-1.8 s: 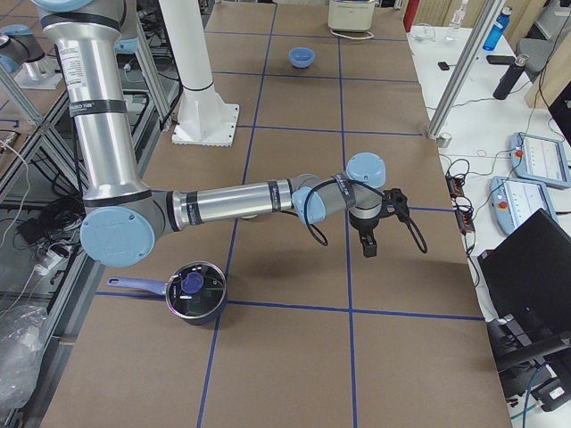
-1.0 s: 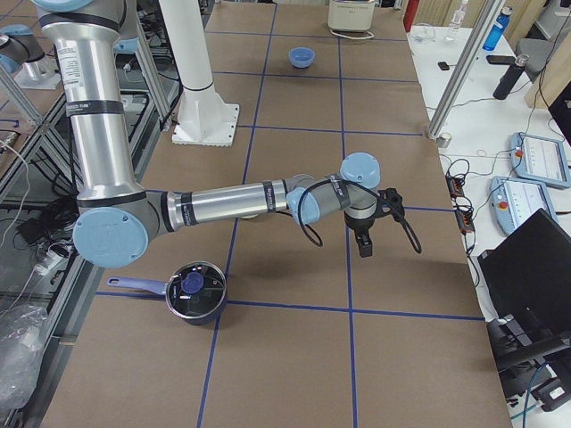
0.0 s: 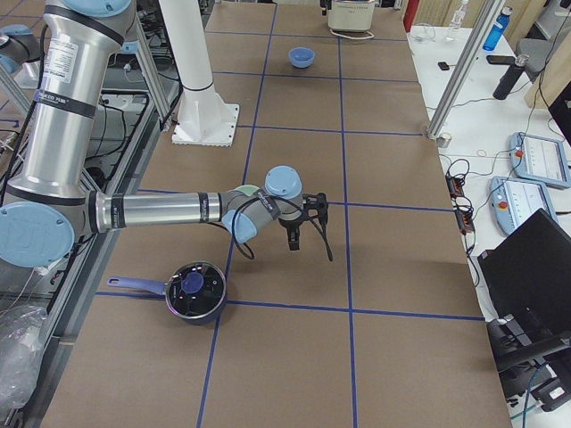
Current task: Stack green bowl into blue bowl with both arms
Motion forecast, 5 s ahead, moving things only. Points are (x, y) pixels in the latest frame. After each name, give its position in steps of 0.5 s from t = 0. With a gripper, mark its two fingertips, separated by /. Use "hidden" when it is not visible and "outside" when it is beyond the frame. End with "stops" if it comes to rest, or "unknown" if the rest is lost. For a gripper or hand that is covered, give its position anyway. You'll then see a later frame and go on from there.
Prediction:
green bowl: (249, 202) (249, 202) (249, 202) (249, 202) (249, 202) (249, 202) (249, 202) (250, 202) (252, 200) (267, 187) (291, 165)
blue bowl: (302, 58) (302, 58) (302, 58) (302, 58) (302, 58) (302, 58) (302, 58) (302, 58) (302, 59) (304, 65) (309, 77)
robot's left gripper: (327, 10)/(322, 16) (324, 20)/(319, 26) (320, 29)/(316, 35) (314, 36)/(310, 42) (310, 42)/(306, 49) (308, 46)/(303, 53) (307, 48)/(303, 54) (307, 49)/(303, 55) (304, 54)/(303, 55) (304, 56)/(303, 56) (314, 60)/(314, 60)
robot's right gripper: (295, 218)/(296, 244) (282, 206)/(281, 231) (273, 204)/(272, 228) (259, 206)/(258, 228) (248, 204)/(249, 227) (244, 204)/(246, 226) (244, 206)/(246, 226) (246, 213)/(246, 219) (249, 215)/(249, 216) (260, 205)/(260, 206) (281, 187)/(281, 188)

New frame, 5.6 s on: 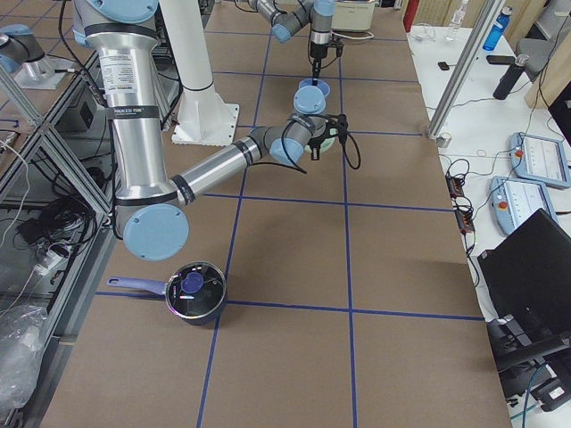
green bowl: (320, 138) (328, 122) (332, 111) (326, 108) (320, 105) (314, 104) (309, 108) (303, 112) (304, 114) stops
blue bowl: (314, 90) (309, 108) (306, 121) stops
robot's left gripper: (313, 86)/(313, 86) (307, 106)/(307, 106) (306, 114)/(306, 114) (306, 115)/(306, 116) (316, 90)/(316, 97) (331, 44)/(327, 50) (330, 13)/(325, 20) (329, 0)/(322, 7) stops
robot's right gripper: (316, 152)/(316, 153) (329, 129)/(329, 130) (328, 124)/(328, 124) (327, 123)/(327, 124) (319, 120)/(319, 121) (309, 114)/(309, 115) (303, 119)/(303, 120) (302, 122)/(302, 123) stops

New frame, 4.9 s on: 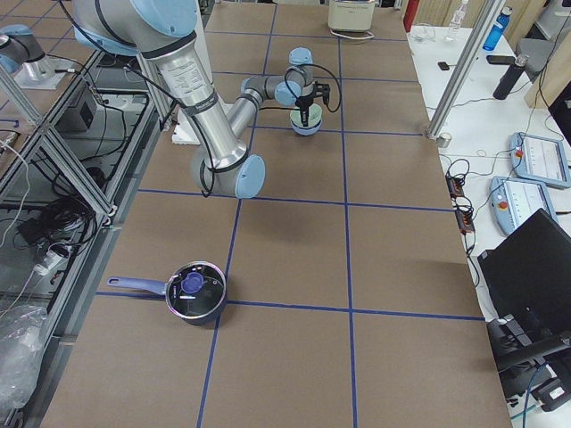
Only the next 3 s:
robot's left gripper: outside/(320, 4) outside/(320, 4) outside/(321, 4) outside outside outside outside
robot's right gripper: (305, 125)/(305, 125) (306, 125)/(306, 126) (311, 120)/(311, 130) (334, 116)/(336, 133) (361, 146)/(368, 166) (365, 193)/(373, 218) (354, 216)/(359, 245)

